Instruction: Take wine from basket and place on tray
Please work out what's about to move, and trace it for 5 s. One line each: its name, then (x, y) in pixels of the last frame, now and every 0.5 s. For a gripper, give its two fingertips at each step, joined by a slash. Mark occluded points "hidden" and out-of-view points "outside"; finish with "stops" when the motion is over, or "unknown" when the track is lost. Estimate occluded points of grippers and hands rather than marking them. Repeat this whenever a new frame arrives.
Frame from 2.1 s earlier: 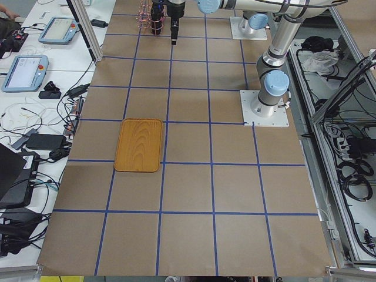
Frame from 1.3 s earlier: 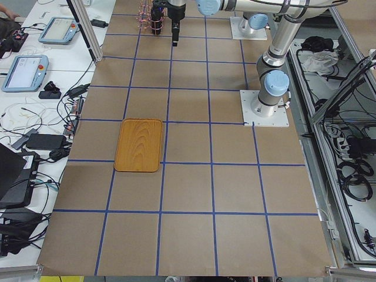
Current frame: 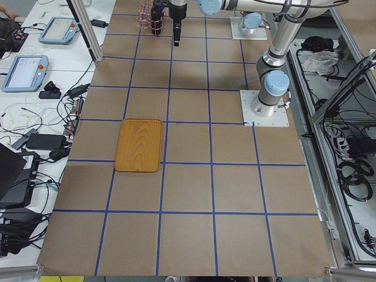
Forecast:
dark wine bottle: hidden hidden hidden hidden hidden hidden hidden (182, 48) (184, 52) (186, 58) (187, 63)
robot's left gripper: (176, 46)/(176, 35) (176, 46)/(176, 35) (176, 46)/(177, 35) (176, 47)/(176, 35) (176, 47)/(176, 35) (175, 48)/(175, 36) (174, 50)/(174, 38) (174, 53)/(174, 41) (173, 57)/(173, 45) stops
robot's right gripper: outside outside outside outside outside outside (177, 10)/(179, 7) (181, 29)/(183, 26) (185, 38)/(187, 35) (187, 45)/(189, 42) (188, 48)/(191, 44)

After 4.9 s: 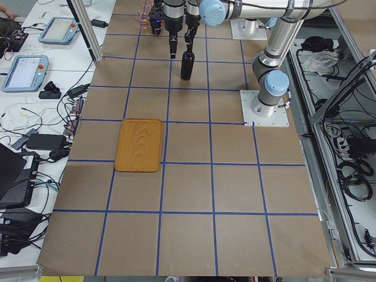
robot's left gripper: (173, 58)/(173, 46) (173, 58)/(173, 45) (174, 56)/(174, 44) (176, 49)/(177, 36) (182, 42)/(183, 31) (184, 47)/(185, 36) (184, 53)/(185, 42) (182, 55)/(184, 45) (183, 55)/(184, 48) (182, 52)/(183, 51) (181, 51)/(181, 51)
robot's right gripper: (188, 48)/(190, 44) (185, 42)/(191, 34) (185, 21)/(188, 12) outside outside outside outside outside outside stops

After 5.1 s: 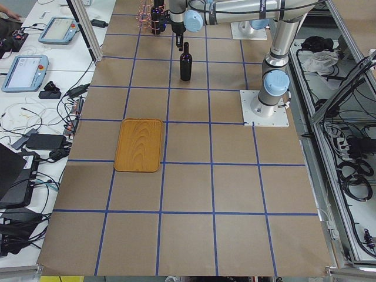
dark wine bottle: (186, 64) (186, 64) (186, 64) (186, 64) (182, 64) (171, 63) (161, 77) (152, 98) (143, 118) (140, 132) (138, 133)
robot's left gripper: (181, 51)/(181, 50) (181, 54)/(182, 47) (184, 55)/(185, 45) (185, 55)/(186, 47) (185, 53)/(185, 49) (174, 47)/(175, 44) (159, 62)/(160, 58) (147, 87)/(149, 82) (141, 109)/(143, 103) (137, 124)/(139, 118) (136, 125)/(138, 120)

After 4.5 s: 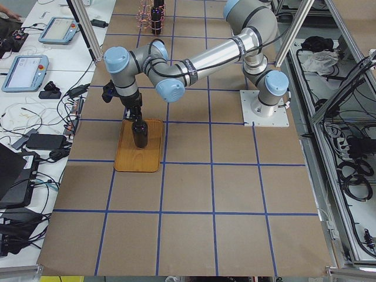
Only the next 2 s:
robot's left gripper: (137, 124)/(139, 118) (136, 125)/(138, 120) (135, 126)/(140, 112) (146, 103)/(152, 88) (161, 64)/(163, 51)

